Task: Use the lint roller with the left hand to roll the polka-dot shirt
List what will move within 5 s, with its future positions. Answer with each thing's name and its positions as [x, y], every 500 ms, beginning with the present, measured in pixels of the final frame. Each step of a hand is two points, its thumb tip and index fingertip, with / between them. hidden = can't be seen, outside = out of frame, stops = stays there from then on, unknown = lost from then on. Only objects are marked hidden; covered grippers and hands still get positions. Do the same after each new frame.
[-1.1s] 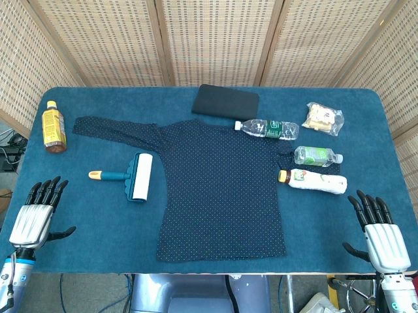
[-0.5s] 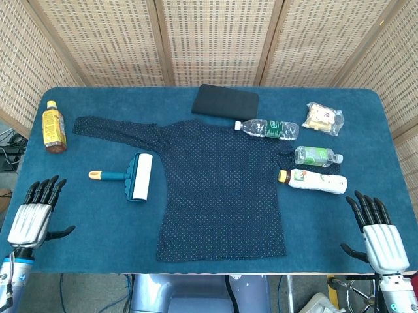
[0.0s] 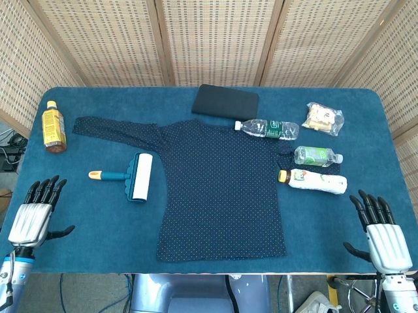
teal lint roller with white roll: [129, 177] [129, 177] [129, 177] [129, 177] [129, 177] [129, 177] [130, 177] [131, 176] [137, 172] [148, 174] [165, 183]
left robot hand: [74, 227]/[66, 180] [76, 206]/[71, 165] [86, 188]/[86, 162] [96, 181]/[97, 165] [102, 182]/[103, 166] [109, 183]/[110, 168] [110, 183]/[111, 170] [111, 182]/[113, 170] [113, 177]/[116, 165] [124, 178]/[128, 168] [143, 184]/[149, 174]
right robot hand: [344, 243]/[351, 196] [347, 242]/[354, 195] [349, 239]/[358, 193] [351, 238]/[360, 192] [352, 237]/[362, 191] [355, 236]/[365, 190] [355, 235]/[365, 190] [355, 236]/[366, 189] [354, 236]/[366, 189] [356, 236]/[369, 189] [358, 235]/[373, 188]

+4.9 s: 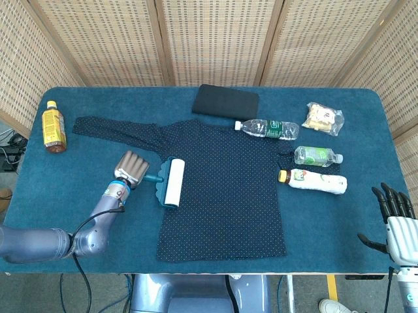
teal lint roller with white roll: [161, 181] [178, 188] [200, 196] [190, 194] [168, 189] [176, 189] [187, 190] [171, 185] [153, 180] [139, 176] [142, 175]
left robot hand: [139, 183]/[144, 173] [161, 189]/[167, 181] [186, 197]/[191, 191] [176, 195]/[182, 189] [154, 190]/[159, 182] [162, 191]/[167, 183] [173, 192]/[178, 184] [156, 187]/[160, 179] [131, 185]/[135, 175] [115, 184]/[119, 167] [118, 183]/[123, 160]
right robot hand: [358, 235]/[372, 188] [359, 234]/[376, 187] [362, 233]/[379, 186] [361, 234]/[378, 187] [358, 235]/[374, 188] [359, 235]/[375, 188] [361, 234]/[377, 187] [360, 234]/[376, 188] [356, 236]/[370, 189] [353, 238]/[365, 191] [352, 239]/[364, 191]

